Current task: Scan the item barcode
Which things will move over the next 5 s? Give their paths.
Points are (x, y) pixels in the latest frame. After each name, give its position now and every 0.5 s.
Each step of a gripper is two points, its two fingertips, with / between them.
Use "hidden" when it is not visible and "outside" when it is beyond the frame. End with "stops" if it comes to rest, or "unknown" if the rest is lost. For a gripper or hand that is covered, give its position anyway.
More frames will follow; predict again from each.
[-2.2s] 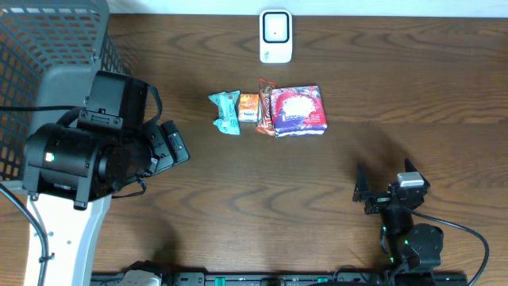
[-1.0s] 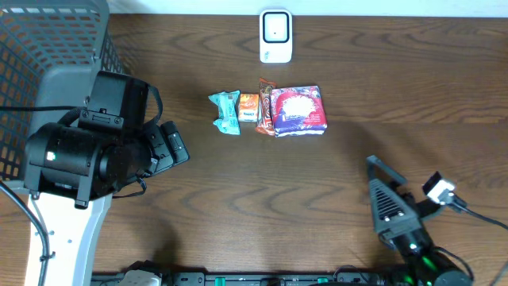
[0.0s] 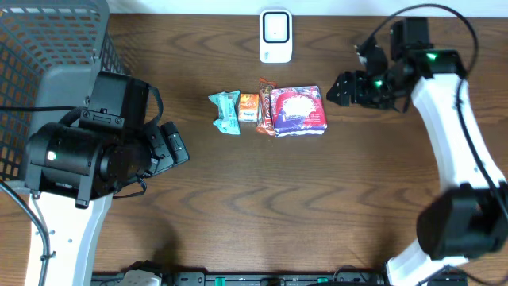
purple and pink packet: (298, 111) (300, 112) (301, 113) (372, 99) (386, 110) (352, 113) (336, 114) (333, 116) (336, 115) (354, 108) (343, 109)
robot's right gripper: (330, 95)/(351, 97) (310, 101)/(331, 105) (310, 115)/(310, 115) (393, 99)/(395, 99) (395, 108)/(397, 107) (310, 116)/(338, 106) (333, 92)/(371, 88) (345, 102)/(365, 108) (347, 114)/(347, 114) (394, 94)/(394, 94) (326, 100)/(335, 97)

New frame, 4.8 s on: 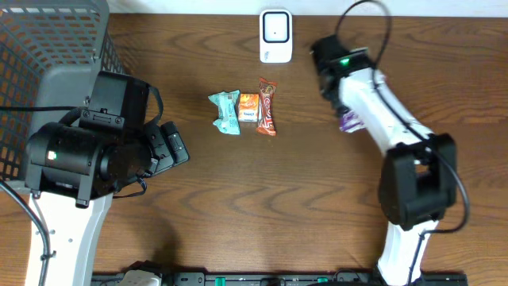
purple and pink packet: (364, 103) (318, 111) (304, 115) (298, 84) (293, 53) (287, 22) (352, 38) (416, 54) (435, 69) (450, 82) (450, 82)
robot's right gripper: (366, 97)/(367, 97) (282, 107)/(306, 99) (306, 85)/(341, 82) (305, 115)/(319, 117) (308, 90)/(308, 90) (297, 20)/(297, 20) (299, 26)/(299, 26) (433, 68)/(433, 68) (464, 76)/(464, 82) (438, 23)/(441, 46) (321, 44)/(330, 60)

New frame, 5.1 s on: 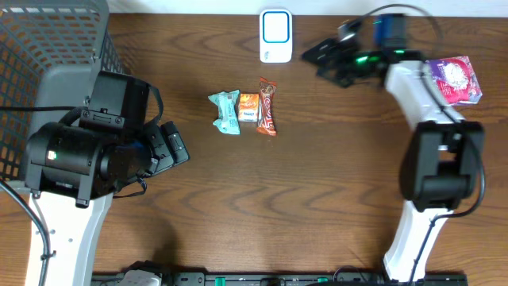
purple and pink packet: (450, 82) (450, 82) (450, 82) (450, 82) (450, 82) (450, 82) (450, 82) (450, 82) (450, 82) (452, 82) (477, 88)
red candy bar: (267, 106) (267, 106) (267, 106) (272, 105) (270, 56) (286, 22) (297, 24) (366, 54) (417, 75) (416, 79) (440, 85)
robot's right gripper: (300, 60)/(315, 74) (257, 99)/(282, 99) (264, 103)/(285, 104) (274, 110)/(274, 110) (275, 58)/(275, 58) (287, 36)/(287, 36) (303, 39)/(303, 39) (387, 65)/(387, 65) (418, 80)/(418, 80) (420, 85)/(420, 85) (425, 85)/(456, 89)

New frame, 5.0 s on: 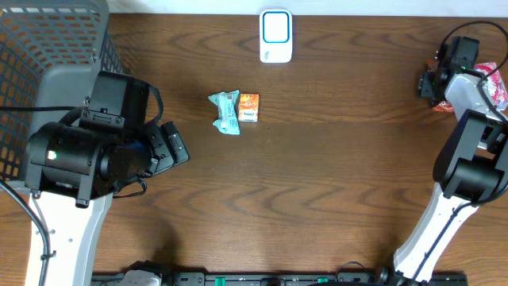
small orange packet: (248, 107) (248, 107) (248, 107) (248, 108) (256, 109) (273, 111) (282, 83) (287, 38) hidden hidden (426, 80)
robot's right gripper: (425, 85)/(456, 89) (358, 61)/(392, 58) (259, 93)/(289, 94) (246, 103)/(266, 108) (253, 111)/(253, 111) (279, 112)/(280, 112) (282, 94)/(282, 94) (275, 17)/(275, 17) (295, 24)/(296, 24) (399, 47)/(399, 47) (423, 72)/(425, 72)

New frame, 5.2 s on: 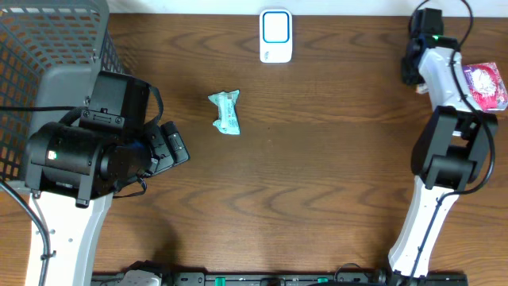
teal wrapped packet: (225, 112) (225, 112) (225, 112) (225, 112) (225, 112) hidden (250, 120) hidden hidden hidden hidden
robot's right gripper: (428, 76)/(430, 76) (409, 78)/(445, 75) (307, 59)/(335, 52) (208, 108)/(231, 100) (205, 110)/(228, 102) (226, 120)/(240, 116) (250, 120)/(265, 116) (239, 111)/(257, 106) (240, 122)/(255, 114) (254, 115)/(255, 115) (265, 116)/(265, 116)

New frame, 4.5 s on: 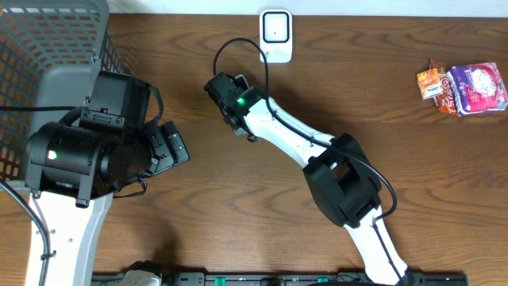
teal wrapped packet: hidden hidden hidden (275, 112) (277, 122) (268, 128) (268, 128) (268, 128) hidden hidden hidden
robot's right gripper: (254, 115)/(255, 115) (265, 116)/(265, 116) (276, 117)/(276, 117) (281, 110)/(281, 110) (283, 118)/(284, 118) (291, 123)/(299, 125) (274, 122)/(282, 121) (255, 122)/(269, 115) (259, 132)/(266, 128) (268, 130)/(277, 125) (277, 109)/(292, 104)

